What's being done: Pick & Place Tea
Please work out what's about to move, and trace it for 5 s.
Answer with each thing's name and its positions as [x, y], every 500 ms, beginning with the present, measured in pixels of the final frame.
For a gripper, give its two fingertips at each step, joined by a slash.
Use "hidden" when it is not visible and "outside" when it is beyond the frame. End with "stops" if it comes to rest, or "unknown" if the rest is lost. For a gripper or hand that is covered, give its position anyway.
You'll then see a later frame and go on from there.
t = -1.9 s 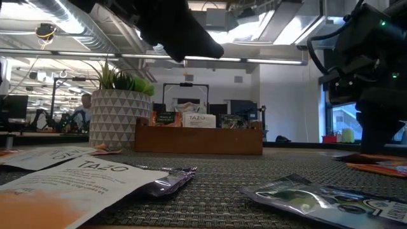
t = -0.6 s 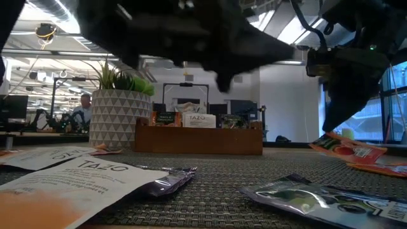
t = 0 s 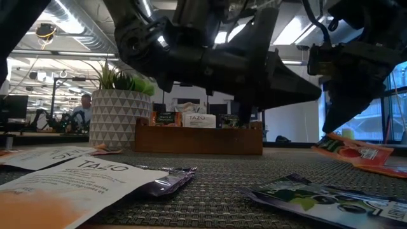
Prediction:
orange peach tea packet: [353, 151] [351, 149] [342, 145] [336, 141] [337, 148] [336, 162] [336, 162] [342, 162] [345, 161] [346, 158] [330, 146]
robot's left gripper: [318, 92]/[320, 91] [313, 104]/[324, 87] [295, 124]/[309, 111] [291, 132]/[304, 121] [299, 130]/[312, 117] [300, 135]/[314, 122] [305, 137]/[306, 136] [320, 154]/[320, 154] [309, 169]/[309, 169] [306, 171]/[306, 171] [309, 161]/[309, 161]
robot's right gripper: [324, 132]/[324, 132] [322, 131]/[322, 131] [313, 123]/[313, 123] [307, 115]/[307, 115] [304, 107]/[304, 107] [320, 118]/[319, 120] [325, 116]/[322, 126] [331, 136]/[331, 144] [331, 157]/[335, 162] [346, 156]/[348, 164] [345, 158]/[345, 159]

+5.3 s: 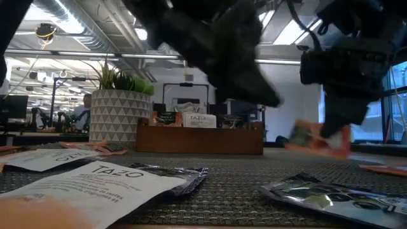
orange peach tea packet: [319, 139] [257, 66] [239, 67] [225, 70] [215, 76] [207, 83] [194, 86] [174, 97] [166, 117] [166, 122] [166, 126]
robot's left gripper: [276, 102]/[277, 102] [210, 60]/[212, 53] [209, 61]/[209, 48] [210, 65]/[213, 54] [209, 60]/[209, 58] [205, 65]/[205, 64] [199, 72]/[199, 72] [177, 88]/[177, 88] [173, 105]/[173, 105] [173, 104]/[173, 104] [202, 67]/[203, 63]
robot's right gripper: [322, 137]/[322, 137] [261, 69]/[260, 69] [244, 70]/[243, 71] [233, 73]/[233, 74] [212, 80]/[212, 80] [213, 83]/[213, 83] [251, 98]/[250, 102] [256, 98]/[254, 102] [257, 99]/[255, 103] [258, 101]/[256, 104] [300, 123]/[295, 125]

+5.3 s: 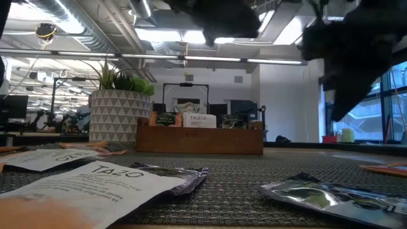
orange peach tea packet: [389, 170] [389, 170] [391, 170] [395, 171] [393, 171] [393, 171] [394, 171] [394, 169] [393, 161] [329, 96] [278, 58]
robot's left gripper: [258, 33]/[260, 25] [333, 92]/[339, 83] [390, 142]/[403, 136] [388, 170]/[401, 167] [403, 132]/outside [387, 163]/[401, 161] [385, 166]/[399, 165] [384, 167]/[398, 166] [334, 94]/[338, 85] [263, 4]/outside [245, 27]/[247, 13]
robot's right gripper: [338, 114]/[336, 121] outside outside outside outside outside outside outside outside [346, 79]/[346, 79] [276, 45]/[276, 45]

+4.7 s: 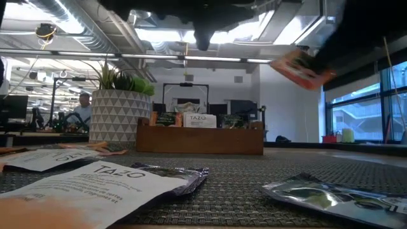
orange peach tea packet: [303, 69] [261, 51] [254, 54] [248, 57] [218, 57] [172, 55] [168, 71] [170, 74] [172, 77] [169, 68] [167, 62]
robot's left gripper: [253, 11]/outside [240, 44]/[243, 33] [240, 43]/[243, 32] [242, 39]/[242, 36] [229, 35]/[229, 35] [166, 39]/[166, 39] [166, 61]/[166, 61] [169, 64]/[169, 64] [163, 61]/[163, 61] [160, 54]/[160, 54] [159, 46]/[159, 46]
robot's right gripper: [310, 66]/[310, 66] [270, 49]/[270, 49] [260, 54]/[260, 54] [257, 50]/[257, 50] [267, 47]/[264, 49] [271, 54]/[270, 55] [262, 54]/[263, 56] [243, 47]/[246, 50] [201, 61]/[205, 62] [188, 51]/[190, 57] [185, 46]/[186, 47]

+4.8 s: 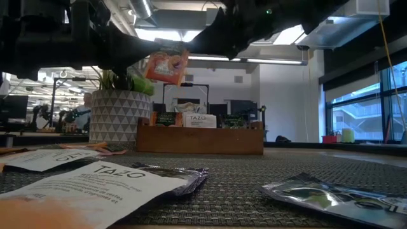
orange peach tea packet: [167, 62] [167, 62] [172, 64] [170, 91] [166, 112] [165, 121] [165, 128] stops
robot's left gripper: [159, 46]/[159, 46] [159, 46]/[159, 46] [159, 46]/[158, 43] [134, 34]/[129, 28] [95, 17]/[76, 1] [89, 22]/[67, 6] [89, 23]/[69, 7] [126, 28]/[113, 15] [181, 40]/[174, 30] [214, 39]/[208, 28] [277, 56]/[276, 46]
robot's right gripper: [186, 47]/[187, 49] [185, 44]/[185, 45] [187, 52]/[187, 52] [185, 75]/[185, 75] [178, 93]/[178, 93] [176, 105]/[177, 105] [179, 93]/[182, 92] [229, 87]/[227, 89] [300, 79]/[295, 85] [404, 134]/[403, 138] outside

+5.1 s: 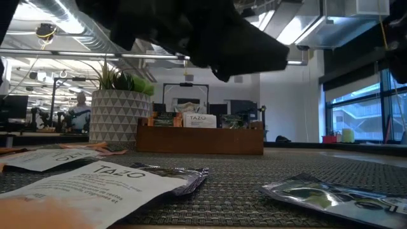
orange tea packet: hidden hidden hidden hidden hidden [297, 85] [264, 83] [242, 83] [241, 83] [240, 74] [238, 53]
robot's left gripper: [285, 64]/[286, 54] [291, 63]/[293, 54] [291, 63]/[292, 55] [286, 67]/[287, 58] [249, 64]/[251, 50] [229, 81]/[236, 65] [231, 77]/[237, 61] [231, 80]/[237, 65] [233, 77]/[234, 73] [233, 76]/[233, 76] [235, 36]/[235, 36]
robot's right gripper: outside outside outside outside [357, 112]/[357, 112] [287, 87]/[287, 87] [255, 91]/[255, 91] [242, 88]/[241, 88] [242, 89]/[242, 89] [253, 90]/[251, 89] [254, 63]/[250, 70]

